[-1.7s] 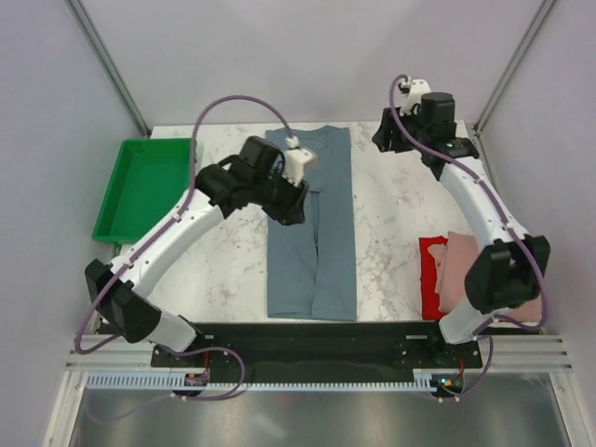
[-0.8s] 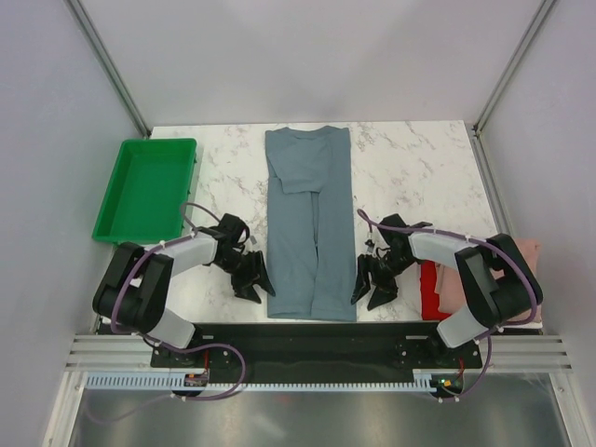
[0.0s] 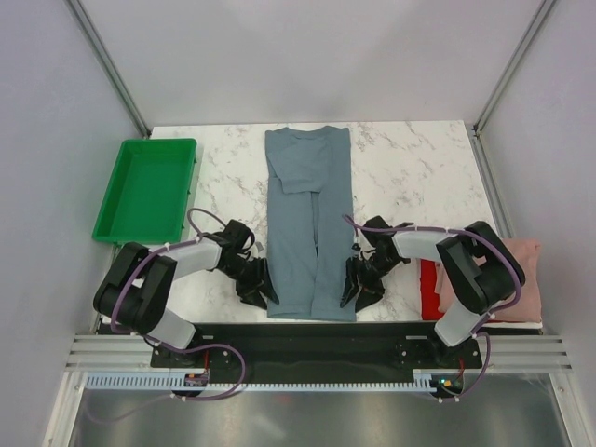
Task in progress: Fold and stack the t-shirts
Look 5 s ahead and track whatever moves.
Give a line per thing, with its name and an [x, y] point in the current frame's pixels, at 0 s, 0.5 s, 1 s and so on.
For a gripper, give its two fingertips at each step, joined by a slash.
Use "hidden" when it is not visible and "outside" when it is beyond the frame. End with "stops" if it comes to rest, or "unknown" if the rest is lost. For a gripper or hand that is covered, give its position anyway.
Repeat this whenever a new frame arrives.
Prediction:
blue-gray t-shirt: [311, 223] [310, 208] [309, 193] [309, 187] [309, 184] [309, 183] [309, 183] [309, 183] [311, 183] [315, 186] [317, 185]
robot's left gripper: [267, 306]/[277, 301] [277, 292]/[277, 292] [277, 217]/[277, 217] [279, 198]/[279, 198] [274, 190]/[280, 188] [240, 186]/[254, 182] [256, 239]/[269, 227] [268, 241]/[278, 231] [273, 235]/[273, 235] [271, 221]/[271, 221] [270, 215]/[270, 215]
robot's right gripper: [341, 305]/[353, 310] [343, 298]/[343, 298] [337, 226]/[337, 226] [340, 198]/[340, 198] [333, 188]/[336, 189] [356, 181]/[367, 186] [352, 222]/[363, 230] [347, 226]/[357, 236] [349, 233]/[349, 233] [356, 231]/[356, 231] [357, 224]/[357, 224]

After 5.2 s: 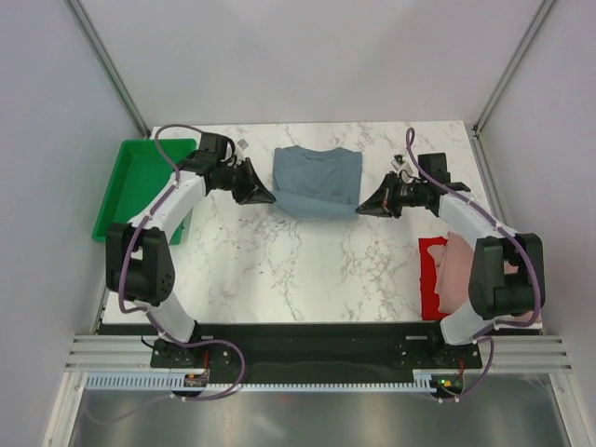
robot's left gripper: [273, 199]/[273, 199] [280, 148]/[291, 144] [284, 147]/[298, 146] [310, 165]/[318, 163] [317, 183]/[319, 178] [310, 191]/[311, 184] [302, 188]/[303, 181] [306, 178]/[306, 172] [306, 195]/[307, 189] [305, 196]/[306, 189] [309, 184]/[309, 178]
robot's right gripper: [358, 211]/[358, 211] [350, 147]/[353, 149] [360, 147]/[369, 153] [344, 146]/[349, 151] [329, 158]/[330, 162] [319, 174]/[320, 179] [320, 172]/[322, 177] [318, 166]/[319, 170] [323, 188]/[324, 193] [327, 188]/[328, 193] [344, 167]/[347, 174]

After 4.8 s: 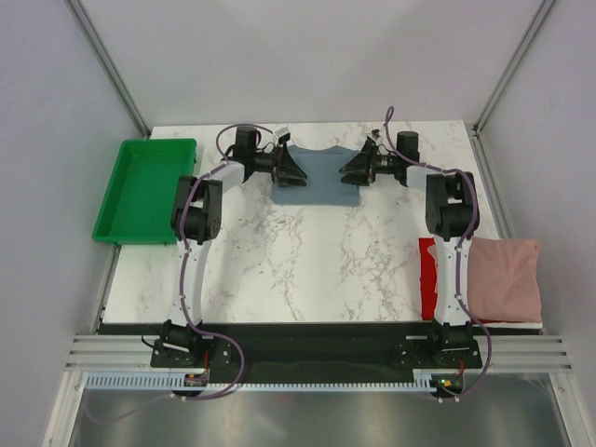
blue-gray t-shirt: [316, 176] [317, 176] [318, 176] [318, 176] [318, 177] [318, 178] [326, 197] [354, 230] [395, 246] [427, 250] [447, 251]
robot's left gripper: [307, 184]/[307, 178] [312, 194]/[313, 188] [312, 195]/[313, 188] [313, 194]/[313, 188] [314, 197]/[315, 190] [316, 201]/[317, 195] [306, 191]/[307, 186] [281, 171]/[281, 166] [281, 152]/[281, 149] [281, 148]/[280, 145] [291, 151]/[290, 148]
robot's right gripper: [339, 173]/[341, 181] [350, 168]/[358, 174] [352, 169]/[361, 174] [355, 171]/[365, 176] [346, 172]/[355, 178] [342, 176]/[347, 179] [346, 194]/[346, 194] [384, 218]/[384, 218] [413, 235]/[413, 235] [447, 235]/[447, 235] [464, 235]/[464, 235]

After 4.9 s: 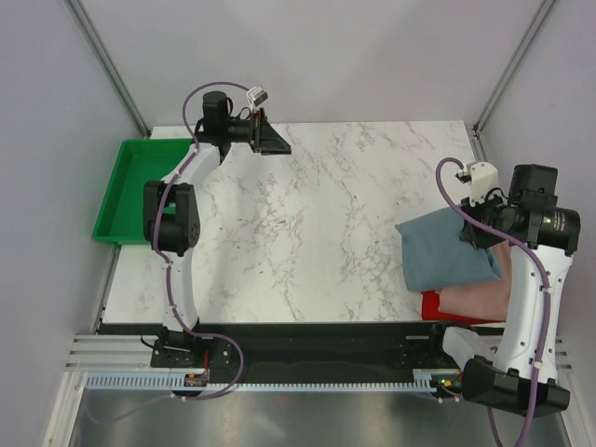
blue-gray t-shirt: [446, 250] [456, 258] [465, 263] [474, 262] [481, 262] stops
robot's left gripper: [290, 151]/[290, 148] [293, 150]/[292, 147] [297, 151]/[297, 148] [302, 155]/[302, 152] [303, 158]/[302, 155] [306, 159]/[305, 156] [302, 154]/[301, 150] [262, 144]/[289, 151] [252, 141]/[279, 146] [245, 149]/[272, 153] [233, 164]/[261, 168]
robot's right gripper: [463, 234]/[463, 234] [474, 246]/[474, 246] [514, 267]/[514, 267] [519, 267]/[519, 267] [532, 259]/[532, 259] [522, 228]/[565, 215] [457, 192]/[492, 174] [413, 160]/[447, 152] [362, 166]/[389, 149] [369, 231]/[389, 210] [402, 289]/[414, 266]

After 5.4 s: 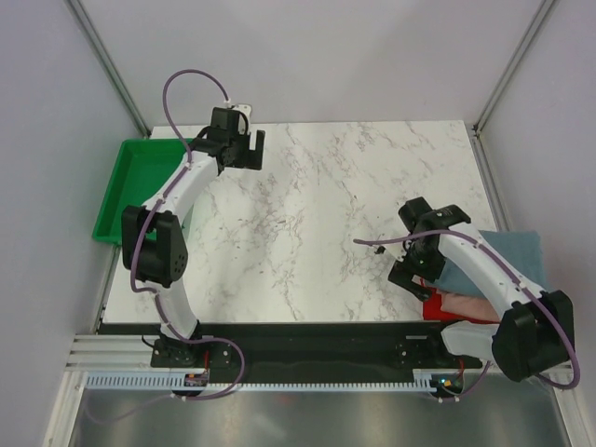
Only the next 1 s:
robot's right gripper: [421, 300]/[432, 273] [422, 295]/[434, 266] [384, 215]/[409, 194]

